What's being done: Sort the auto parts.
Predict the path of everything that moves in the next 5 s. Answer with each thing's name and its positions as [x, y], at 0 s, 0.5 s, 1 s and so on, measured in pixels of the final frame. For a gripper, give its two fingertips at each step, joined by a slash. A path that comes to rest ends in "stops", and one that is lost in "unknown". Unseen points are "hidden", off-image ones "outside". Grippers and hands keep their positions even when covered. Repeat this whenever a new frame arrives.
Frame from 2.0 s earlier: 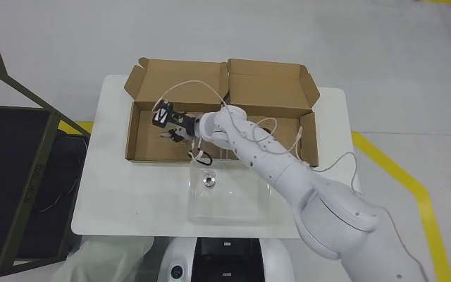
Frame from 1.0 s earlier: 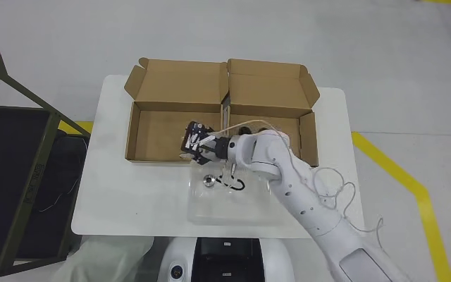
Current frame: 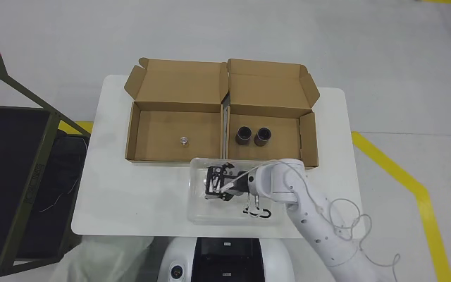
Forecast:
silver metal cylinder: hidden hidden hidden hidden hidden [202, 142] [213, 135] [240, 126] [248, 121] [228, 122] [207, 116]
robot's right gripper: [207, 200]/[211, 165] [210, 198]/[214, 164] [206, 197]/[210, 167] [204, 187]/[205, 179] [201, 181]/[202, 172] [192, 159]/[194, 147] [205, 141]/[208, 127] [237, 133]/[243, 119] [244, 128]/[251, 114] [223, 128]/[229, 115] [201, 119]/[205, 109]

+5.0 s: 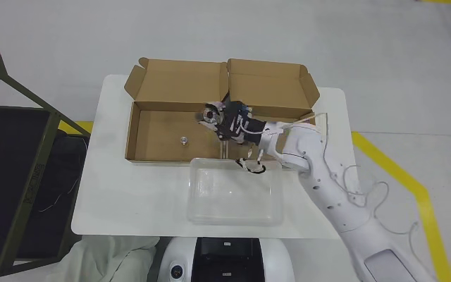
silver metal cylinder: [207, 116] [199, 121] [199, 131] [199, 137] stops
robot's right gripper: [201, 119]/[205, 109] [195, 125]/[198, 117] [194, 132]/[197, 125] [194, 138]/[197, 131] [193, 141]/[198, 131] [187, 138]/[200, 110] [182, 137]/[195, 105] [202, 144]/[218, 109] [240, 149]/[266, 111] [270, 155]/[304, 119] [291, 161]/[332, 127]

